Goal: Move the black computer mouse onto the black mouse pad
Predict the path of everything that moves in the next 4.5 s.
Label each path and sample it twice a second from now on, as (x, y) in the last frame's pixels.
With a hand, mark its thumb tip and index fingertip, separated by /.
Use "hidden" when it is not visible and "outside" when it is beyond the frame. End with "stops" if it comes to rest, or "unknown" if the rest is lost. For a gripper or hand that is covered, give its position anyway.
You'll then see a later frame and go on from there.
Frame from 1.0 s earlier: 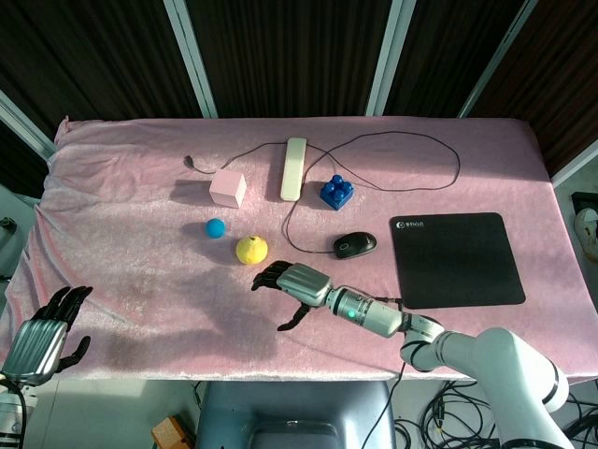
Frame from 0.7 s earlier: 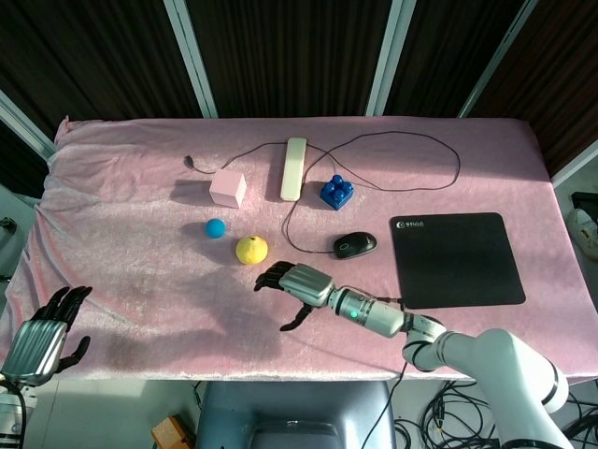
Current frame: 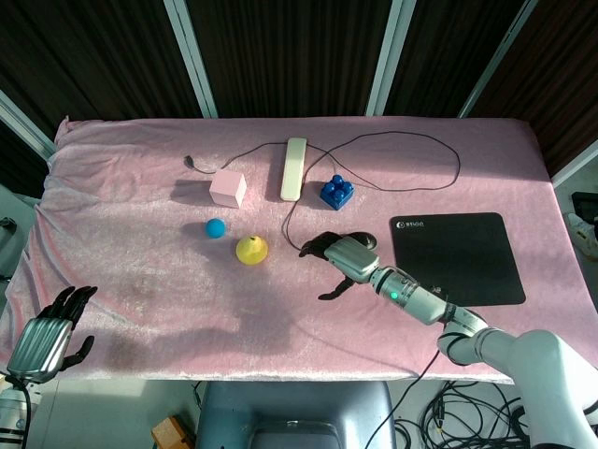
black computer mouse: (355, 245) (355, 245) (355, 245) (355, 245) (355, 247) (368, 246) (395, 243) (453, 252) (460, 258) (455, 253)
right robot hand: (319, 297)/(299, 256) (343, 268)/(332, 226) (355, 263)/(347, 223) (358, 262)/(353, 226) (357, 262)/(356, 232) (367, 259)/(370, 233) (393, 257)/(398, 230) (457, 267)/(460, 239) (461, 273)/(467, 244) (459, 268)/(458, 213)

